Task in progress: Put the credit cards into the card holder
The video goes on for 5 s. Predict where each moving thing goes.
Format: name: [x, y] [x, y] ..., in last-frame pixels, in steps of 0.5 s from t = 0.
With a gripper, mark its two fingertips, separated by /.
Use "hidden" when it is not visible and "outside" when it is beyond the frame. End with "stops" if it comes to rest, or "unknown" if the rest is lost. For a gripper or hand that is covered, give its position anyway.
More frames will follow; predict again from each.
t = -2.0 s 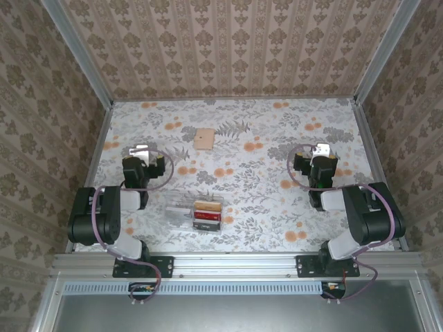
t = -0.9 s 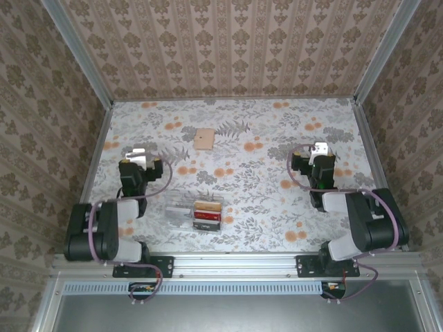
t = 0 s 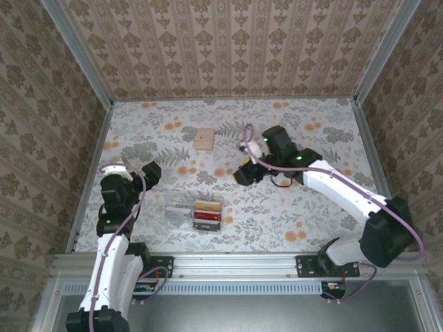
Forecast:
clear plastic card organizer: [194, 212] [194, 212] [194, 212] [194, 212] [195, 208] [209, 195] [237, 169] [242, 155] stops
tan leather card holder: [204, 139] [204, 139] [204, 139] [204, 139] [204, 139] [204, 139] [204, 139] [204, 139] [204, 139] [204, 139] [205, 153]
black credit card: [206, 226] [206, 226] [206, 226] [206, 226] [207, 223] [219, 210] [242, 185] [246, 171] stops
robot's left gripper: [134, 172]/[153, 163] [142, 181]/[160, 171] [143, 184]/[161, 174] [144, 184]/[162, 174] [144, 182]/[162, 172] [147, 180]/[164, 170] [155, 174]/[171, 165] [175, 156]/[191, 150] [191, 139]/[203, 134] [203, 135]/[212, 131] [204, 152]/[213, 148]
robot's right gripper: [233, 176]/[240, 169] [215, 196]/[218, 190] [213, 199]/[215, 193] [214, 200]/[215, 197] [214, 197]/[214, 197] [232, 185]/[232, 185] [263, 164]/[263, 164] [264, 152]/[264, 152] [264, 152]/[266, 149] [263, 149]/[268, 145] [264, 145]/[273, 142]

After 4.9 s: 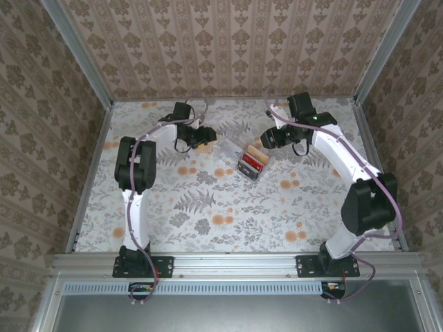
tan leather card holder: [204, 143] [213, 191] [218, 199] [220, 201] [225, 202] [233, 206] [239, 211] [243, 215] [244, 219] [244, 223] [242, 223]
robot's left gripper: [207, 144]/[216, 141] [213, 192]/[223, 189] [198, 179]/[210, 175] [181, 193]/[192, 186] [171, 193]/[183, 185] [179, 194]/[191, 187] [183, 193]/[196, 186] [191, 193]/[204, 187] [201, 202]/[214, 198] [216, 216]/[228, 213] [225, 218]/[235, 214]
robot's right gripper: [263, 142]/[270, 139] [271, 155]/[284, 157] [255, 170]/[262, 172] [212, 196]/[217, 195] [220, 196]/[224, 195] [237, 202]/[244, 205] [230, 194]/[238, 193] [240, 204]/[249, 205] [250, 215]/[258, 219] [248, 222]/[253, 224] [246, 220]/[250, 223]

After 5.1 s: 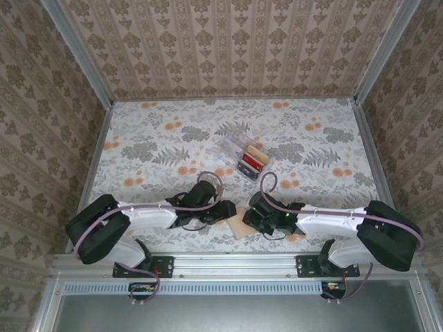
tan leather card holder: [242, 223] [239, 217] [239, 217] [239, 217] [239, 217] [239, 217] [241, 215] [244, 212] [243, 211] [241, 211] [238, 212]
robot's left gripper: [226, 216]/[235, 213] [222, 203]/[232, 197] [216, 197]/[227, 192] [219, 210]/[229, 205] [222, 215]/[232, 210] [227, 214]/[234, 210] [231, 212]/[236, 209] [236, 206]/[236, 206] [236, 206]/[236, 206] [233, 207]/[233, 207] [228, 207]/[228, 207]
robot's right gripper: [245, 220]/[250, 223] [243, 213]/[251, 218] [262, 197]/[279, 207] [265, 215]/[272, 219] [251, 219]/[255, 221] [249, 223]/[252, 224] [249, 223]/[252, 224] [250, 214]/[255, 215] [243, 211]/[250, 212] [248, 211]/[250, 211] [260, 209]/[266, 210]

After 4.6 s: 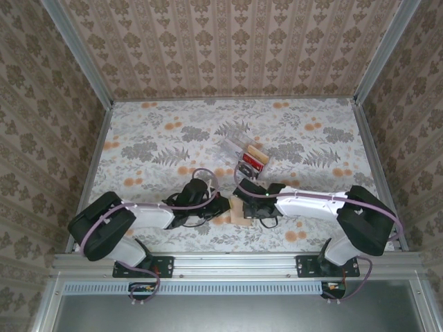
robot's left gripper: [231, 206]/[231, 206] [228, 207]/[228, 207] [222, 208]/[226, 206] [213, 189]/[220, 186] [214, 175]/[223, 170] [211, 174]/[220, 168] [212, 178]/[219, 173] [227, 198]/[229, 197] [231, 203]/[233, 202] [230, 206]/[231, 206] [230, 207]/[231, 206]
robot's right gripper: [252, 210]/[254, 210] [260, 211]/[266, 211] [258, 210]/[266, 209] [264, 172]/[275, 175] [260, 139]/[275, 144] [253, 146]/[265, 152] [256, 150]/[267, 155] [243, 201]/[245, 201] [244, 208]/[246, 208] [255, 214]/[256, 214] [254, 210]/[257, 210]

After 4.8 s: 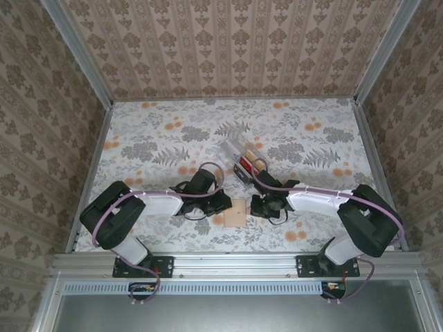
robot's left gripper: [230, 207]/[231, 206] [230, 207]/[231, 206] [230, 206]/[232, 205] [214, 187]/[220, 183] [192, 188]/[202, 182] [188, 188]/[198, 182] [187, 189]/[196, 182] [186, 190]/[196, 183] [186, 191]/[195, 184] [186, 191]/[196, 184] [203, 174]/[211, 166]
robot's right gripper: [254, 213]/[256, 213] [258, 207]/[261, 207] [260, 208]/[264, 208] [244, 174]/[253, 172] [239, 174]/[248, 169] [240, 175]/[248, 169] [243, 173]/[249, 167] [245, 170]/[249, 166] [245, 168]/[247, 166] [242, 168]/[243, 168] [254, 167]/[255, 167]

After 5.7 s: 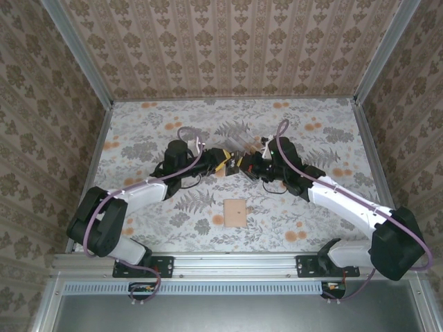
black credit card: [233, 163] [231, 163] [230, 161] [230, 160] [234, 167] [242, 189] [249, 206] [251, 208] [254, 209] stops
robot's left gripper: [227, 160]/[229, 156] [227, 158]/[228, 156] [227, 153]/[227, 153] [227, 152]/[227, 152] [223, 161]/[226, 155] [207, 185]/[218, 180] [209, 197]/[224, 195] [219, 200]/[238, 201] [220, 203]/[244, 206] [215, 203]/[239, 207] [215, 200]/[235, 203]
robot's right gripper: [239, 164]/[239, 164] [235, 165]/[236, 166] [235, 162]/[238, 165] [234, 157]/[237, 160] [235, 159]/[236, 159] [242, 193]/[243, 193] [257, 205]/[258, 205] [262, 207]/[263, 207] stops

